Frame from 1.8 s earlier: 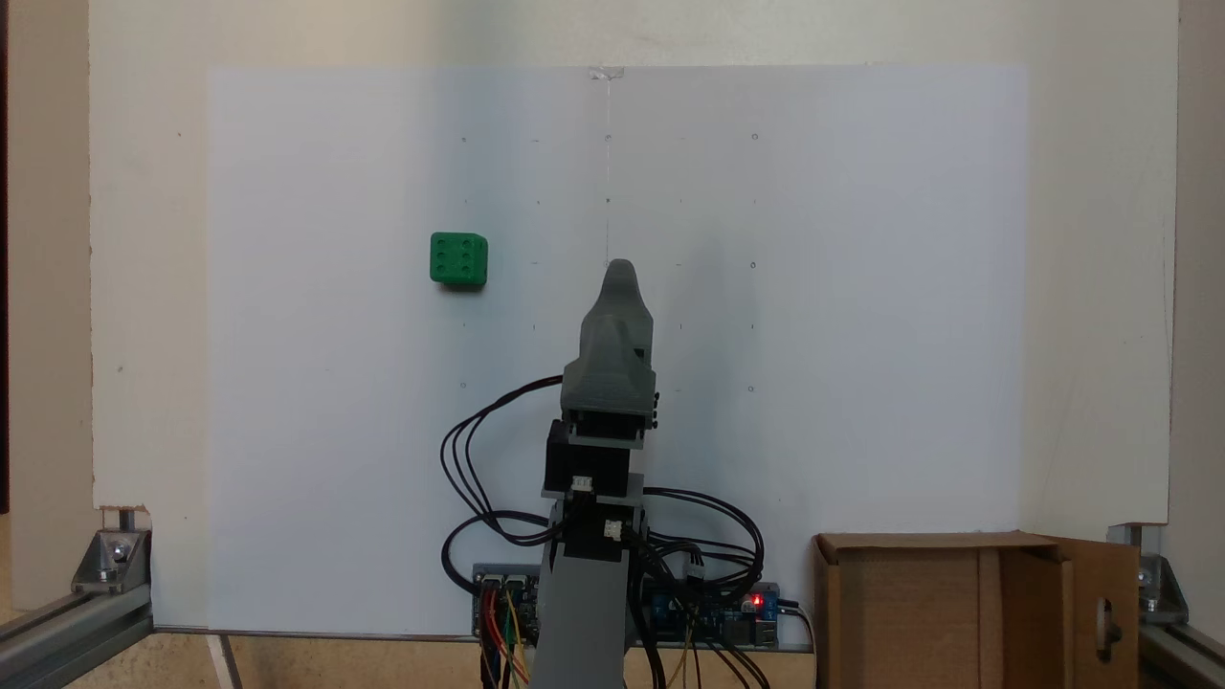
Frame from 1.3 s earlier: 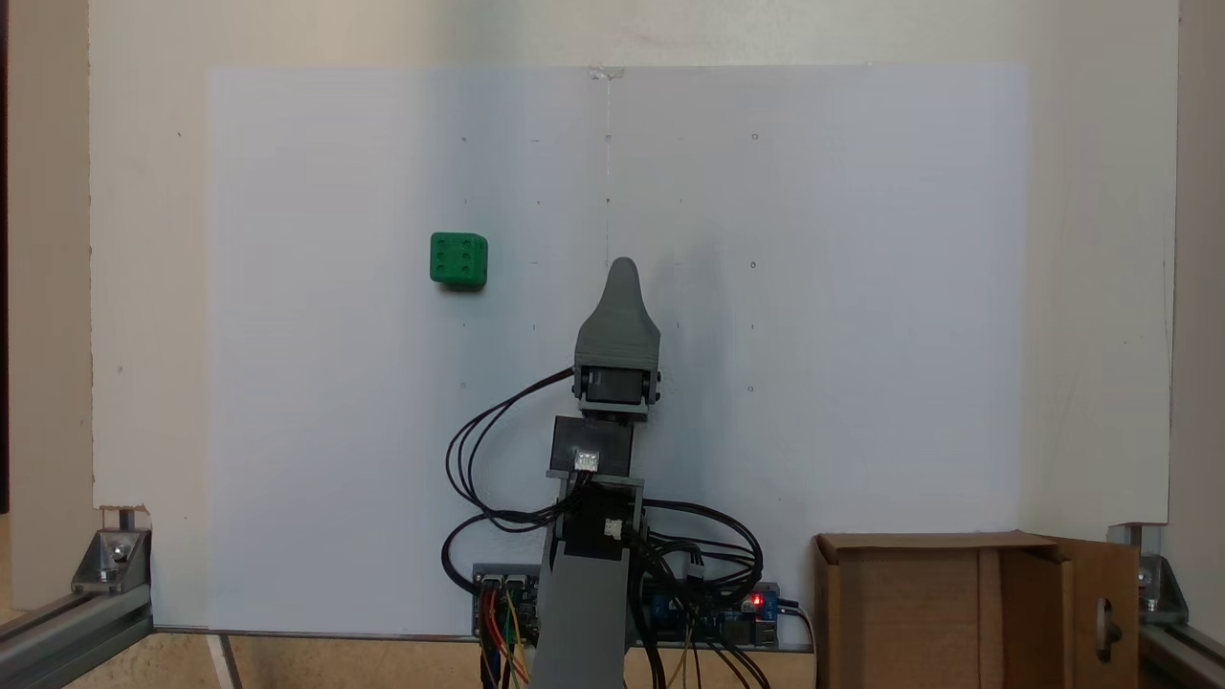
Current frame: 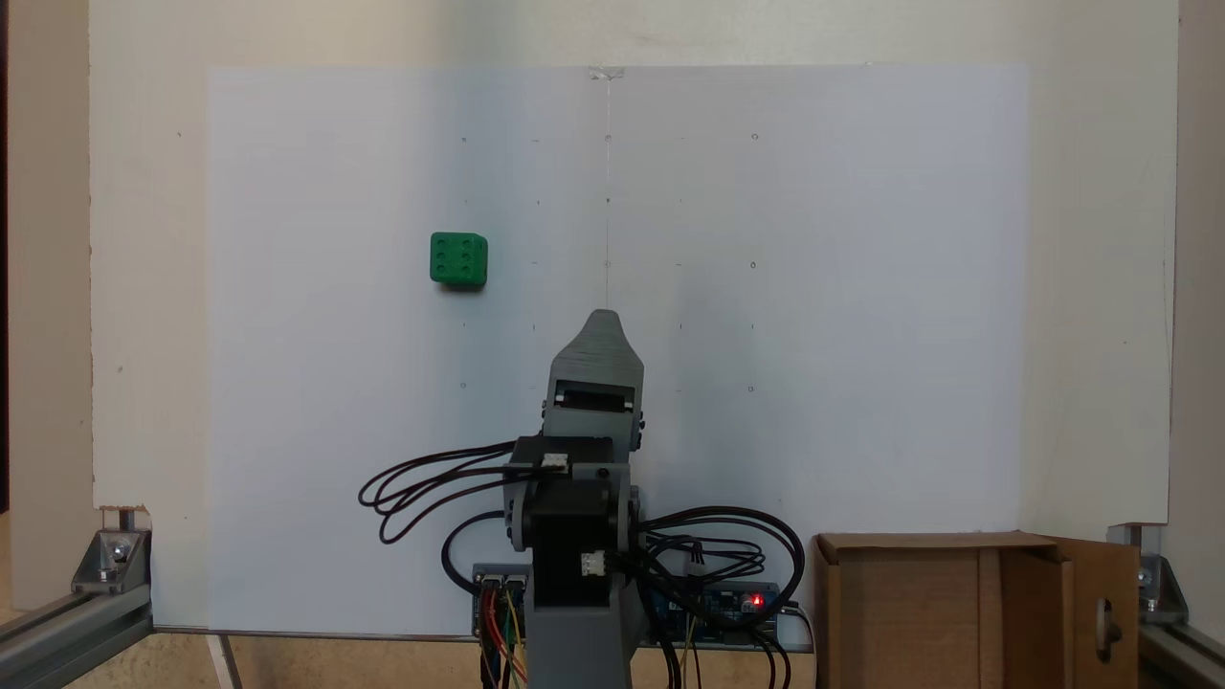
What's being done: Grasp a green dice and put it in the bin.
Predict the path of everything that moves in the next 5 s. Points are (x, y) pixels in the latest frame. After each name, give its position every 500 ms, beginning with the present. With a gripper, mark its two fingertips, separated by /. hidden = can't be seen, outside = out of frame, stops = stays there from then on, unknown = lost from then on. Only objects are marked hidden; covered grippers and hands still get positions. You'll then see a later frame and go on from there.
gripper: (599, 326)/(588, 406) (559, 329)/(551, 412) (444, 290)/(448, 378) (425, 269)/(426, 356) (435, 237)/(428, 320) (448, 210)/(436, 289) (445, 209)/(434, 287) (440, 207)/(430, 286) (446, 215)/(437, 290) (458, 215)/(447, 288) (465, 221)/(453, 291)

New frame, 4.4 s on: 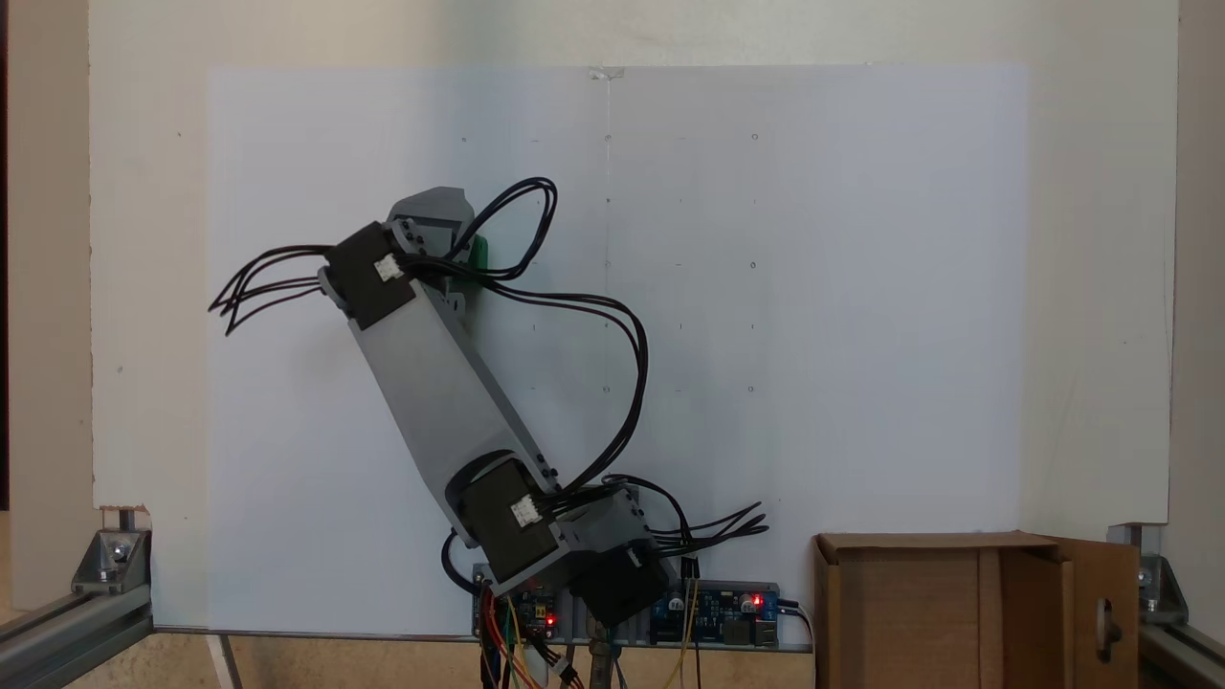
green dice: (459, 260) (459, 260) (459, 260) (459, 260) (459, 260) (458, 260) (442, 231) hidden hidden (943, 484) (974, 632)
gripper: (459, 217)/(447, 289) (463, 219)/(451, 290) (465, 219)/(453, 288) (471, 220)/(458, 288) (473, 229)/(461, 288) (465, 247)/(459, 282) (455, 216)/(447, 252) (425, 192)/(417, 235) (723, 194)/(692, 230) (991, 468)/(940, 474) (978, 641)/(933, 637)

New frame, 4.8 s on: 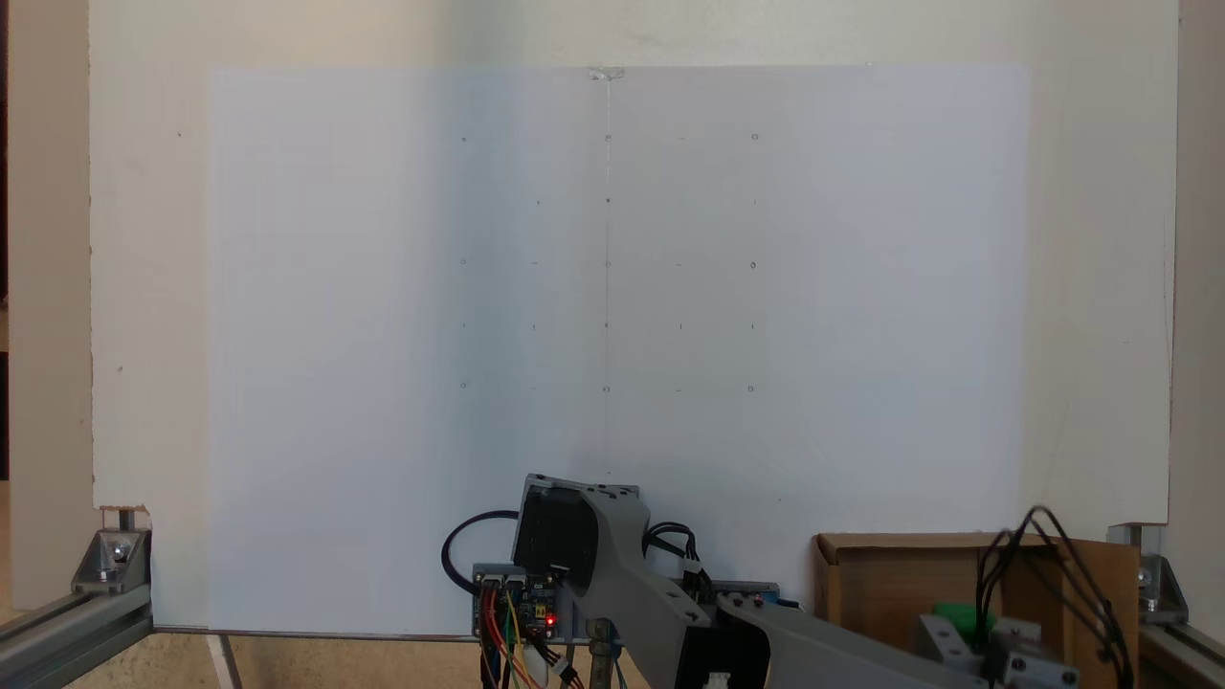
green dice: (968, 635) (982, 626) (963, 641) (944, 657) stops
gripper: (993, 619)/(945, 614) (1024, 646)/(933, 640) (1029, 646)/(935, 640) (1064, 510)/(959, 532) (847, 209)/(780, 289) (616, 105)/(600, 202) (616, 198)/(603, 274) (631, 148)/(616, 207) (634, 153)/(621, 191) (631, 245)/(619, 280) (616, 265)/(608, 289)

